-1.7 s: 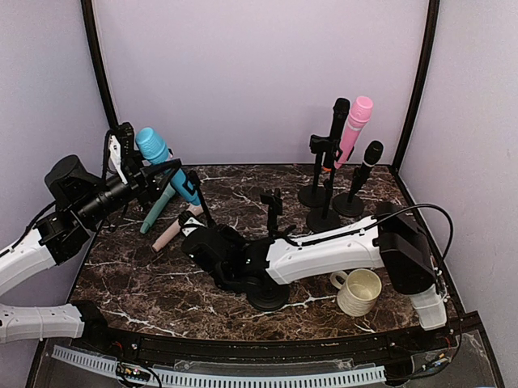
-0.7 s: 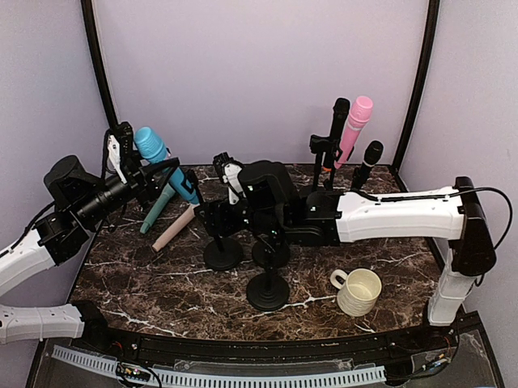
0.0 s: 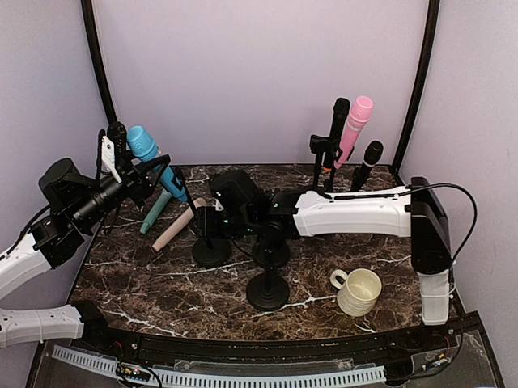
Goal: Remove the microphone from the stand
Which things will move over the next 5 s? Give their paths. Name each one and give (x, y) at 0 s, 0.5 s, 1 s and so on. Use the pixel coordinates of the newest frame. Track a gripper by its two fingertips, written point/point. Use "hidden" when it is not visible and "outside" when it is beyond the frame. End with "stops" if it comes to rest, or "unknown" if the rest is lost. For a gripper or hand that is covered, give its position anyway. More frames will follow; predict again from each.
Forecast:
robot's right gripper: (192, 224)/(211, 225) (190, 227)/(208, 228) (196, 225)/(206, 226) (199, 225)/(206, 224) (207, 228)/(210, 225) (205, 229)/(207, 225) (184, 236)/(204, 211) (194, 211)/(215, 202) (198, 223)/(217, 225) (198, 223)/(214, 227) (199, 224)/(213, 228)

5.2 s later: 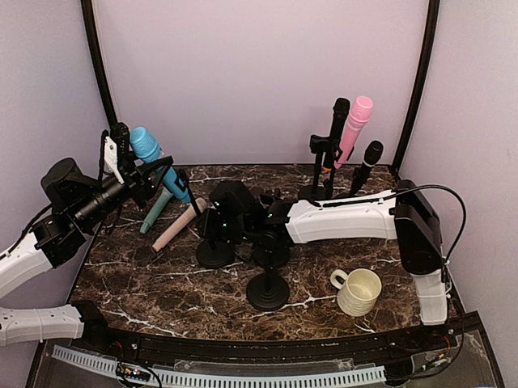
robot's right gripper: (199, 224)/(211, 227) (199, 225)/(207, 227) (201, 225)/(209, 226) (206, 228)/(214, 224) (207, 227)/(214, 221) (207, 231)/(215, 220) (202, 213)/(226, 203) (201, 217)/(220, 216) (204, 227)/(218, 226) (207, 227)/(215, 226) (209, 226)/(213, 225)

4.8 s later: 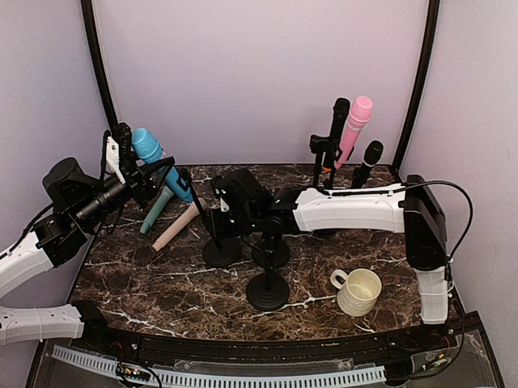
blue microphone: (161, 164) (163, 165) (169, 169) (174, 176) (175, 189) (176, 200) (178, 209) (178, 209) (179, 211) stops
short black microphone stand: (210, 228) (212, 229) (213, 231) (213, 235) (214, 240) (215, 242) (215, 245) (215, 245) (216, 250) (219, 255) (218, 257)
robot's left gripper: (161, 150)/(172, 159) (163, 152)/(173, 160) (168, 155)/(178, 165) (178, 160)/(186, 172) (171, 154)/(188, 181) (152, 161)/(169, 182) (165, 193)/(181, 210) (171, 195)/(181, 205) (174, 197)/(181, 210) stops
robot's right gripper: (208, 226)/(213, 226) (211, 229)/(214, 227) (213, 229)/(216, 226) (211, 222)/(236, 202) (204, 216)/(232, 198) (209, 194)/(235, 178) (197, 210)/(215, 194) (201, 229)/(213, 210) (203, 233)/(210, 215) (206, 235)/(211, 223) (208, 232)/(210, 226)

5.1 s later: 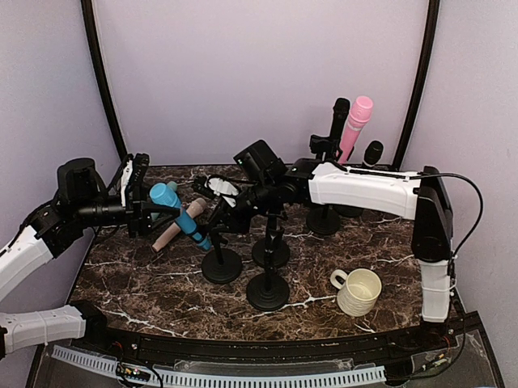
blue microphone: (180, 214) (177, 217) (175, 218) (173, 219) (171, 218) (171, 217) (171, 218) (171, 224) stops
short black microphone stand: (218, 257) (216, 260) (214, 262) (212, 263) (210, 264) (210, 265) (212, 267) (214, 273) (215, 277) stops
robot's left gripper: (175, 198)/(179, 212) (173, 199)/(176, 213) (170, 199)/(173, 213) (168, 200)/(171, 213) (166, 199)/(169, 212) (166, 197)/(168, 210) (168, 195)/(169, 208) (171, 206)/(169, 221) (172, 210)/(169, 226) (171, 206)/(169, 228) (174, 206)/(174, 230)
robot's right gripper: (208, 232)/(209, 226) (206, 236)/(208, 230) (205, 237)/(207, 231) (204, 239)/(206, 232) (203, 240)/(204, 233) (202, 239)/(204, 233) (202, 239)/(204, 233) (200, 252)/(203, 238) (205, 261)/(207, 249) stops

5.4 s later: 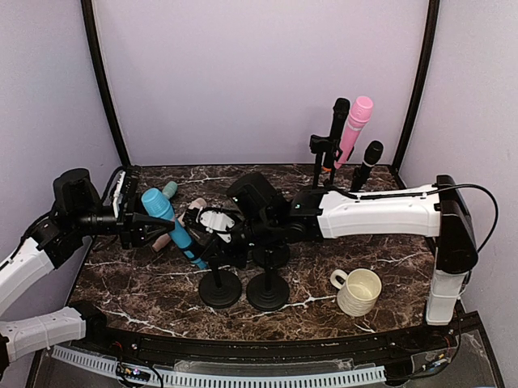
blue microphone: (172, 226) (172, 223) (171, 220) (170, 217) (161, 197) (147, 186) (147, 198) (153, 205) (160, 209) (167, 212) (172, 213)
robot's left gripper: (173, 210)/(173, 224) (171, 208)/(171, 222) (171, 202)/(171, 215) (170, 199)/(170, 213) (165, 182)/(165, 197) (151, 167)/(155, 182) (145, 183)/(156, 190) (153, 184)/(165, 190) (165, 193)/(176, 198) (173, 199)/(183, 204) (176, 201)/(186, 205)
robot's right gripper: (205, 257)/(207, 250) (205, 256)/(208, 249) (206, 255)/(209, 248) (207, 256)/(210, 249) (210, 256)/(213, 249) (210, 255)/(213, 248) (207, 265)/(216, 244) (208, 236)/(221, 205) (274, 207)/(298, 183) (299, 204)/(325, 188) (307, 205)/(331, 193)

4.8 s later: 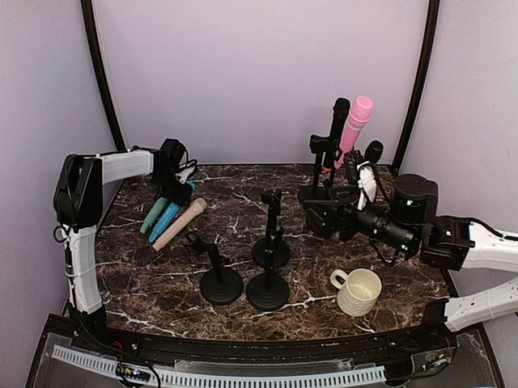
pink microphone: (353, 131) (353, 131) (353, 131) (353, 131) (353, 131) (352, 129) (350, 124) (349, 124) (349, 124) (321, 112) (274, 101)
tall black microphone stand: (326, 199) (326, 199) (326, 199) (326, 199) (326, 199) (326, 199) (326, 198) (326, 198) (326, 197) (311, 196) (267, 188)
robot's left gripper: (177, 199)/(188, 204) (177, 204)/(187, 208) (176, 202)/(189, 208) (166, 165)/(182, 170) (159, 145)/(174, 154) (159, 146)/(172, 155) (160, 147)/(173, 155) (160, 147)/(173, 155) (162, 149)/(175, 157) (165, 151)/(178, 161) (169, 154)/(181, 164)
robot's right gripper: (305, 204)/(330, 191) (307, 205)/(332, 194) (310, 203)/(334, 192) (333, 192)/(361, 187) (337, 183)/(366, 180) (328, 154)/(355, 151) (334, 142)/(366, 140) (334, 143)/(355, 140) (334, 144)/(347, 141) (310, 138)/(323, 134) (262, 129)/(274, 124)

